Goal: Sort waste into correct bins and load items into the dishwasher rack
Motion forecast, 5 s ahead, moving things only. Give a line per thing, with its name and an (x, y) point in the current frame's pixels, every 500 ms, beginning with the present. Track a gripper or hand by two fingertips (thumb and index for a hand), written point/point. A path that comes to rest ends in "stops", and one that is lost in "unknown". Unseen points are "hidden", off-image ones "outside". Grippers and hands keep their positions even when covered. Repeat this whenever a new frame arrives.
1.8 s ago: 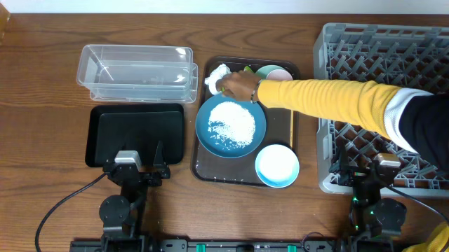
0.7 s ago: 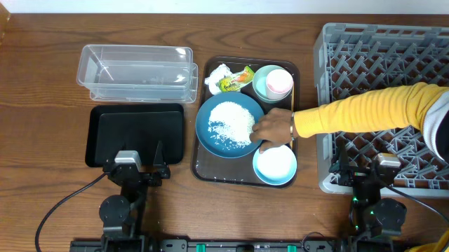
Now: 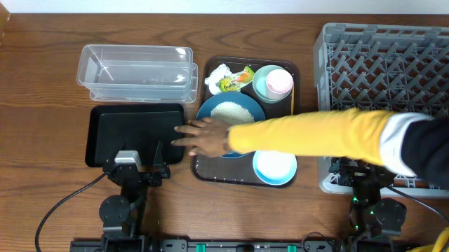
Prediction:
human hand: (189, 154)/(172, 143) (178, 167)/(173, 162) (182, 153)/(175, 146) (365, 56)/(354, 49) outside outside outside outside outside outside outside

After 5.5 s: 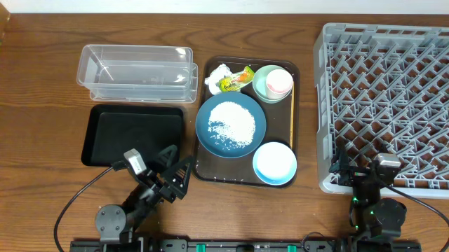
dark blue plate: (231, 125) (231, 125) (231, 125) (231, 125) (231, 125) (231, 125) (230, 124) (229, 124) (228, 124) (227, 122) (221, 118)
white rice: (232, 124) (232, 124) (232, 124) (232, 124) (232, 124) (232, 124) (231, 124) (230, 123) (229, 123) (229, 122) (217, 121)
robot's left gripper: (176, 148)/(191, 157) (166, 137)/(187, 128) (202, 125)/(234, 123) (231, 102)/(265, 106) (240, 110)/(271, 118) (249, 120)/(276, 125) (251, 126)/(272, 129) (254, 128)/(268, 130) (260, 128)/(262, 129) (262, 125)/(263, 125) (257, 121)/(258, 121)

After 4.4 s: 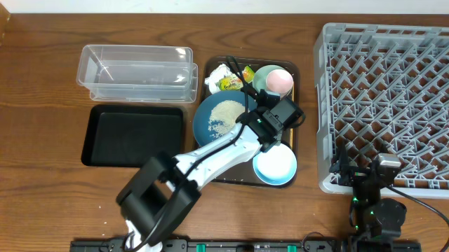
dark blue plate: (228, 122) (222, 118) (201, 115) (184, 114) (173, 115) (168, 115) (159, 122) (148, 123) (139, 119) stops
white rice: (231, 122) (219, 121) (196, 125) (177, 127) (165, 126) (159, 126) (147, 138) (142, 143) stops
robot's left gripper: (262, 126)/(262, 126) (258, 122)/(259, 122) (232, 106)/(233, 106) (206, 97)/(207, 97) (186, 92)/(187, 91) (174, 92)/(174, 91) (158, 96)/(158, 96) (142, 94)/(142, 93) (130, 95)/(130, 95) (123, 97)/(123, 97) (124, 100)/(124, 99)

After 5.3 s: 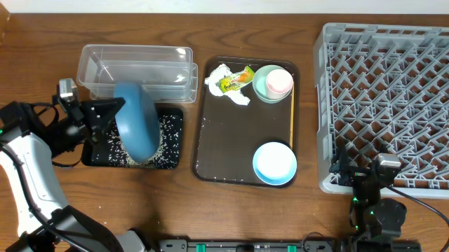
dark blue plate: (138, 122) (137, 124) (159, 126) (192, 126) (216, 119) (223, 123) (227, 129) (229, 132) stops
robot's left gripper: (123, 101)/(123, 101) (124, 104)/(124, 103) (158, 114)/(158, 114) (215, 121)/(216, 121) (248, 118)/(249, 119) (255, 125)/(256, 125) (251, 126)/(262, 127) (236, 119)/(260, 120) (199, 108)/(230, 104) (219, 89)/(252, 90) (219, 54)/(250, 56)

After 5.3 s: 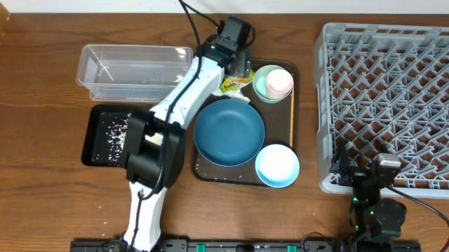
yellow-green snack wrapper: (236, 80) (236, 80) (236, 80) (236, 81) (236, 82) (233, 71) (220, 54) (158, 29) hidden hidden (136, 72)
large crumpled white tissue: (228, 91) (228, 91) (228, 91) (229, 92) (230, 92) (225, 86) (211, 75) (160, 56) (137, 67) (130, 78) (133, 78)
robot's left gripper: (211, 63)/(239, 64) (210, 71)/(238, 72) (209, 78)/(236, 80) (214, 83)/(233, 85) (224, 86)/(226, 86) (222, 74)/(222, 74) (212, 54)/(213, 54) (148, 33)/(149, 32) (123, 54)/(123, 54) (115, 70)/(116, 67) (116, 73)/(118, 61)

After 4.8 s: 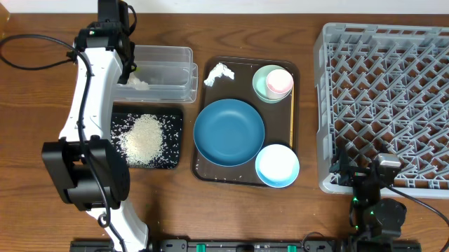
yellow-green snack wrapper: (130, 69) (145, 75) hidden (145, 75) stops
robot's left gripper: (116, 71)/(117, 64) (116, 75)/(120, 58) (174, 40)/(196, 30) (206, 54)/(231, 53) (209, 63)/(232, 67) (212, 71)/(229, 74) (220, 76)/(221, 76) (225, 47)/(226, 47) (219, 51)/(241, 56) (214, 69)/(238, 74) (225, 73)/(227, 73)

